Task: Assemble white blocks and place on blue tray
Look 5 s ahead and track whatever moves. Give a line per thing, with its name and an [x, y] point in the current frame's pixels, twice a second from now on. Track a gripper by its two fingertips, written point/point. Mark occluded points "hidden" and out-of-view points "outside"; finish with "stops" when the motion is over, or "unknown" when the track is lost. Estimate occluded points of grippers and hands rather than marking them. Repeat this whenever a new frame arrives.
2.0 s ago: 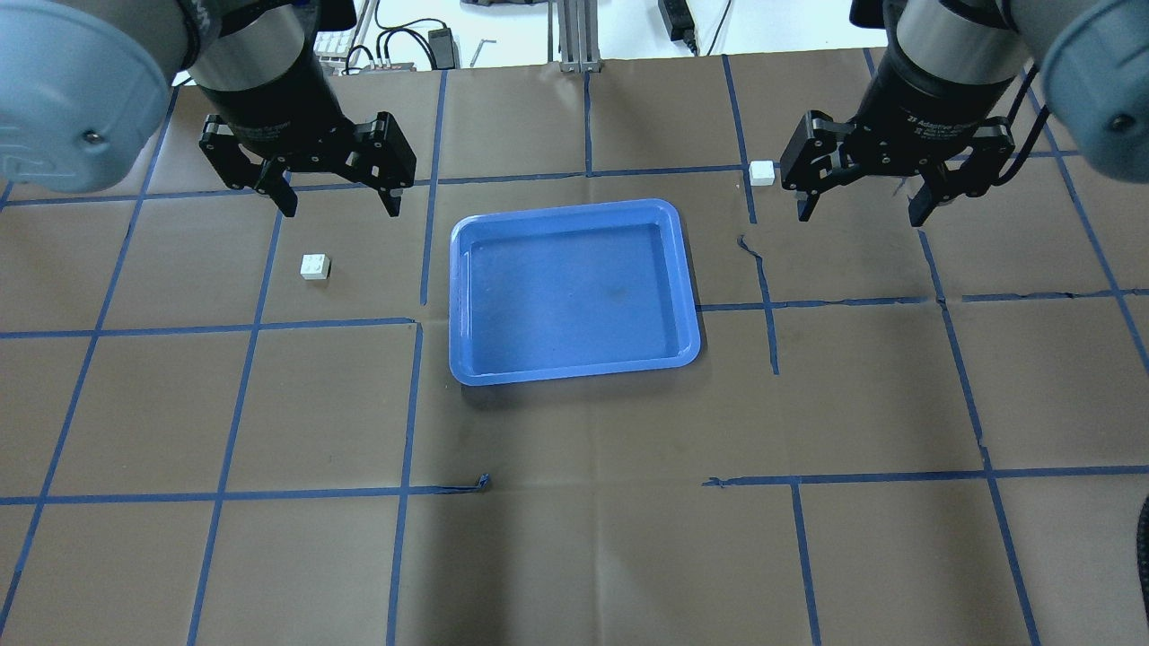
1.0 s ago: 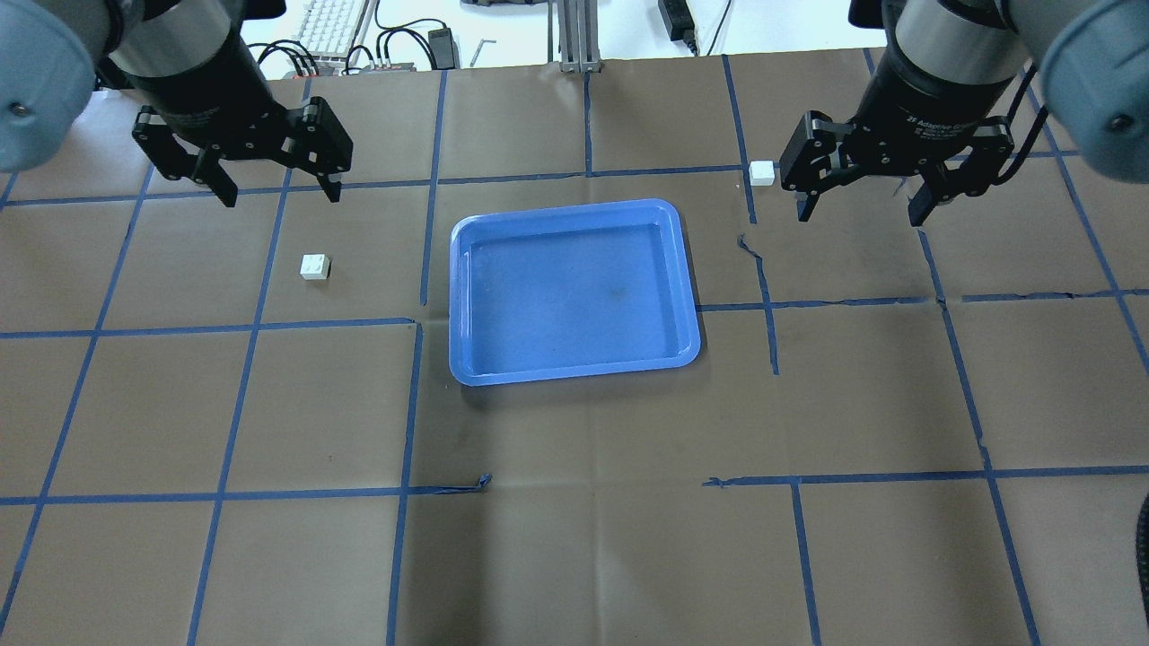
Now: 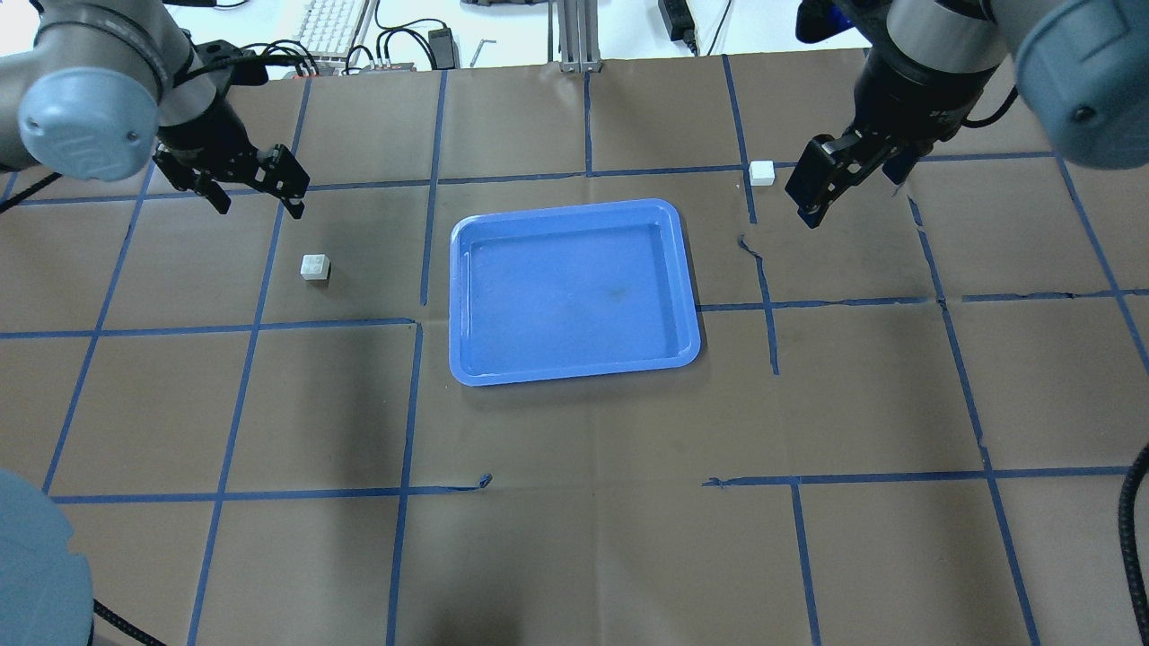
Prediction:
white block: [314, 267] [314, 267] [314, 267] [314, 267] [372, 235] [470, 254] [546, 287] [561, 301] stops
robot's left gripper: [247, 215]/[310, 220] [283, 249]/[338, 253] [297, 260]/[342, 265] [309, 260]/[329, 263] [368, 230]/[385, 240] [485, 242]/[492, 261] [544, 272]/[547, 292] [565, 288]/[567, 311] [562, 275]/[567, 311] [541, 224]/[552, 283] [473, 202]/[491, 264]
robot's right gripper: [812, 216]/[873, 163] [825, 184]/[831, 115] [831, 113]/[818, 53] [812, 106]/[799, 53] [803, 149]/[791, 102] [786, 176]/[779, 129] [774, 183]/[766, 135] [772, 195]/[763, 147] [766, 192]/[760, 158] [763, 186]/[759, 165] [769, 166]/[766, 147]

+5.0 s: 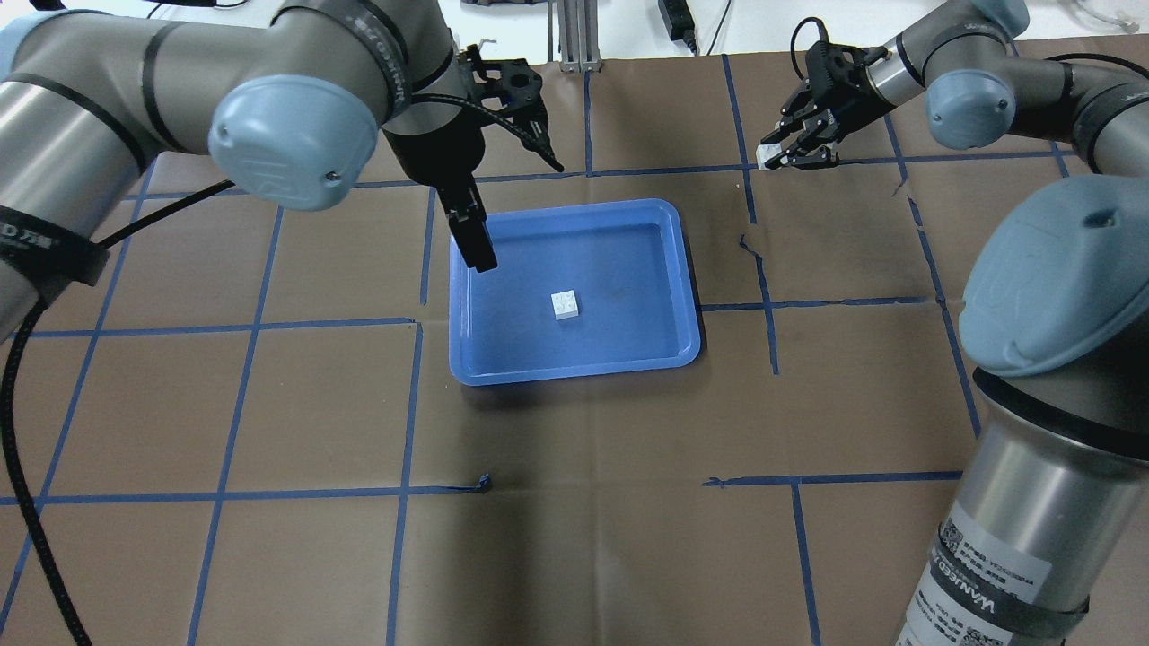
white block: [768, 156] [768, 155] [731, 196] [654, 243] [610, 267] [596, 282] [590, 295] stops
robot's left gripper: [473, 202]/[491, 264] [380, 213]/[418, 264] [314, 210]/[381, 243] [285, 214]/[372, 214] [254, 219]/[348, 204] [254, 231]/[347, 217] [245, 231]/[341, 217] [248, 232]/[343, 218] [240, 218]/[334, 203] stops
robot's right gripper: [769, 166]/[766, 147] [775, 151]/[773, 131] [741, 203]/[740, 182] [651, 252]/[653, 230] [601, 281]/[604, 259] [591, 294]/[593, 272] [587, 306]/[588, 285] [585, 311]/[586, 290] stops

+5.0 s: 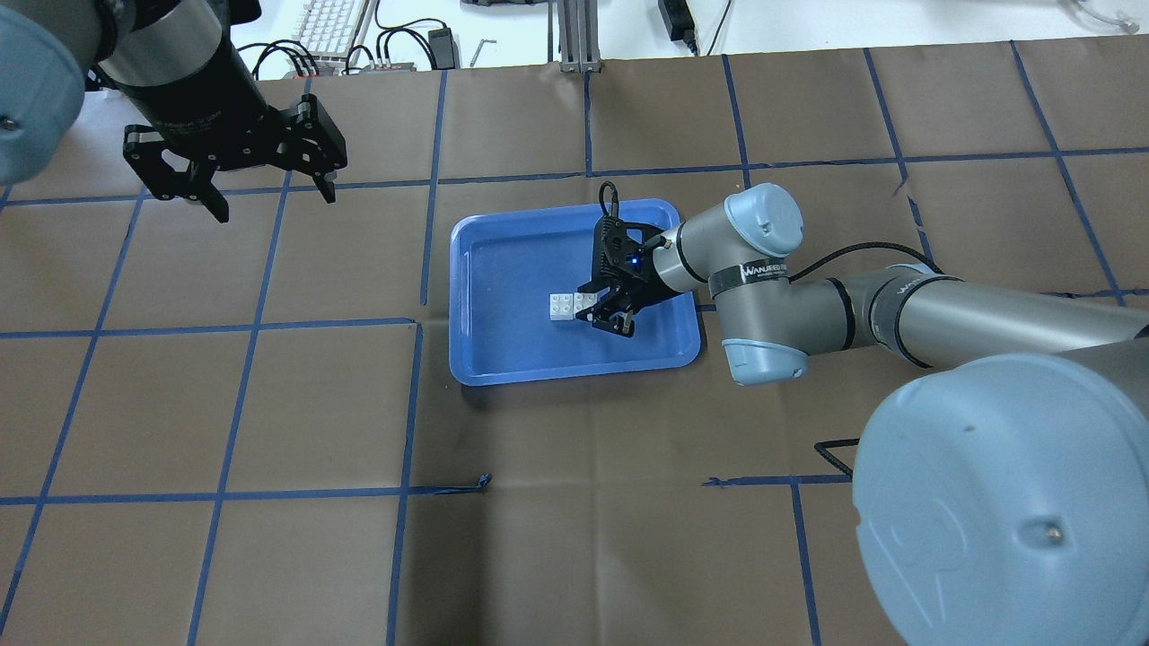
robot's left gripper: [233, 214]/[328, 196] [233, 217]/[329, 199] [238, 220]/[332, 202] [259, 221]/[350, 199] [275, 224]/[363, 198] [275, 222]/[363, 197] [274, 222]/[362, 196] [272, 229]/[360, 204] [274, 234]/[363, 210] [275, 253]/[365, 229] [285, 265]/[373, 242]
robot's right gripper: [582, 315]/[583, 293] [581, 314]/[582, 293] [581, 318]/[583, 289] [581, 321]/[583, 288] [587, 320]/[594, 264] [614, 290]/[630, 234] [675, 250]/[698, 195] [746, 220]/[778, 168] [834, 196]/[901, 156] [843, 184]/[937, 167] [823, 172]/[924, 167]

